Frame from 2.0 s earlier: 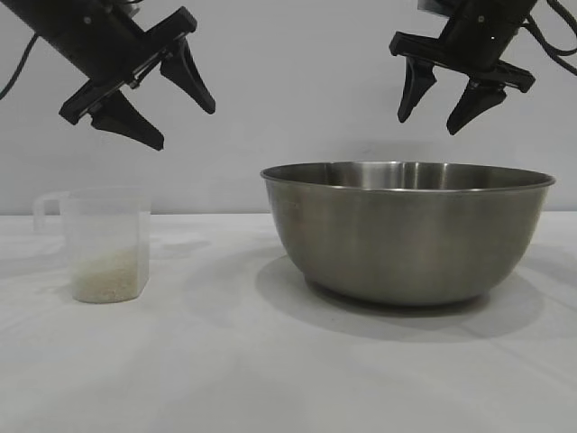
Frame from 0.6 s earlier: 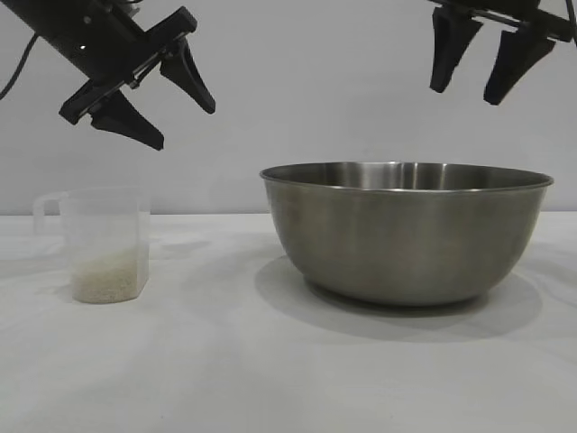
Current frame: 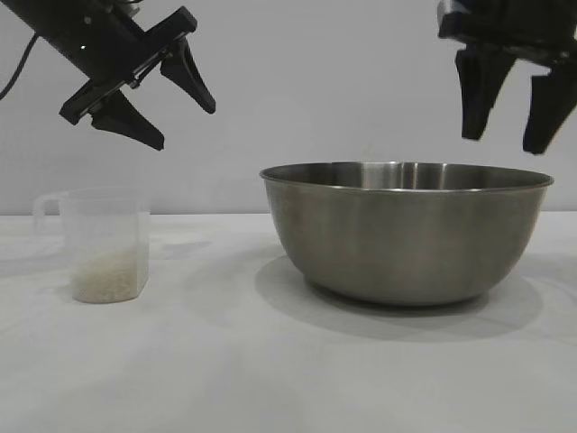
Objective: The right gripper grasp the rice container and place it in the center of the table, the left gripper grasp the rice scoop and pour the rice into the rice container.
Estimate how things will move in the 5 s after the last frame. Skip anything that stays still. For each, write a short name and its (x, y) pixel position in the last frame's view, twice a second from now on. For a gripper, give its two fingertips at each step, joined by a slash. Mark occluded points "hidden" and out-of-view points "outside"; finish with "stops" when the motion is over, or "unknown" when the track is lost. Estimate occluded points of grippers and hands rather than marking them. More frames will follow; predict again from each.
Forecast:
steel bowl: (406, 229) (406, 229) (365, 228) (319, 233) stops
left gripper: (161, 146)/(213, 110) (161, 146)/(213, 110) (161, 146)/(213, 110) (162, 146)/(214, 110) (165, 146)/(216, 108) (165, 146)/(216, 108) (165, 146)/(216, 108) (165, 146)/(216, 108) (166, 145)/(216, 110) (161, 87)/(210, 49) outside
right gripper: (471, 137)/(533, 151) (478, 206)/(532, 220) (465, 215)/(480, 217) (425, 222)/(444, 227) (414, 149)/(484, 167) (489, 19)/(565, 20) outside outside outside outside outside

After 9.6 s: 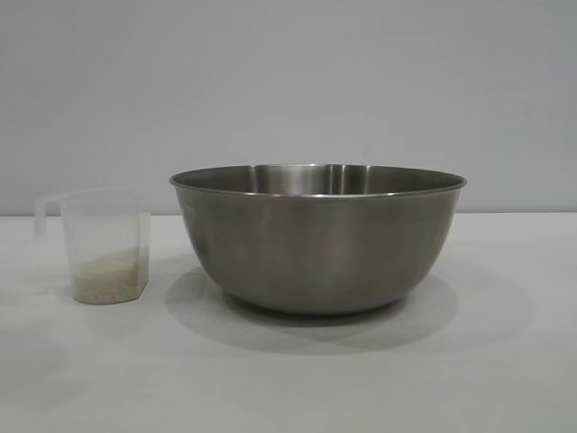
clear plastic rice scoop: (104, 243) (104, 243) (105, 243) (106, 243) (107, 242) (109, 241) (120, 211) (145, 135) (194, 58) (242, 50) (268, 62)
left gripper: outside outside outside (62, 232)/(32, 184) (73, 227)/(48, 186) (84, 222)/(64, 188) (101, 190)/(87, 164) (127, 116)/(121, 102) (183, 34)/(183, 23) (247, 10)/(248, 0) (291, 15)/(293, 4)

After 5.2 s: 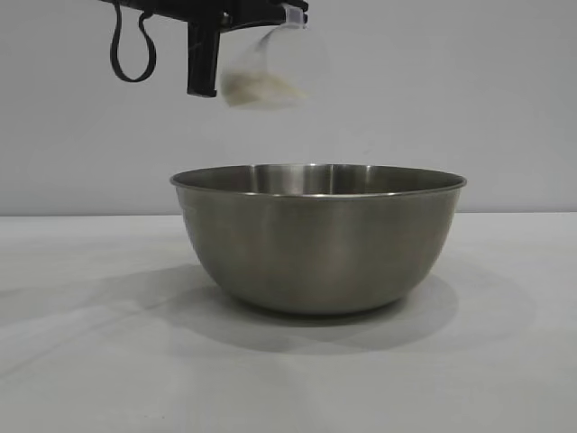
clear plastic rice scoop: (277, 66) (282, 66) (286, 66) (287, 67) (286, 71) (291, 74) (286, 76) (245, 62) (174, 92) (107, 173) (96, 218)
left gripper: (307, 19)/(307, 6) (317, 21)/(320, 8) (324, 24)/(329, 11) (326, 30)/(332, 18) (327, 40)/(334, 27) (330, 38)/(338, 25) (321, 36)/(324, 24) (259, 35)/(262, 26) (180, 69)/(182, 62) (114, 142)/(116, 135) (94, 173)/(95, 160)

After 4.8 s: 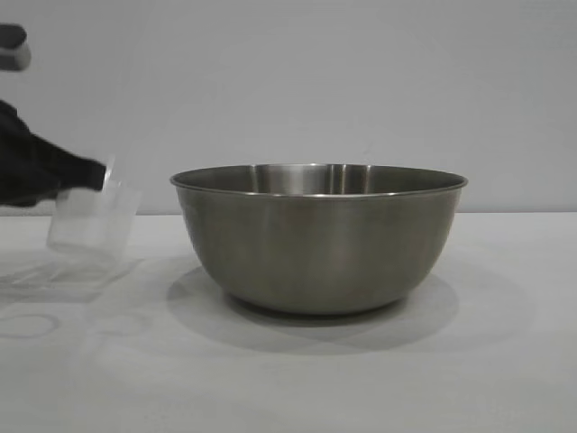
clear plastic rice scoop: (96, 216) (97, 221) (98, 226) (99, 232) stops
left gripper: (102, 180)/(105, 172) (86, 165)/(84, 146) (70, 150)/(63, 120) (54, 136)/(42, 94) outside outside outside outside outside outside outside

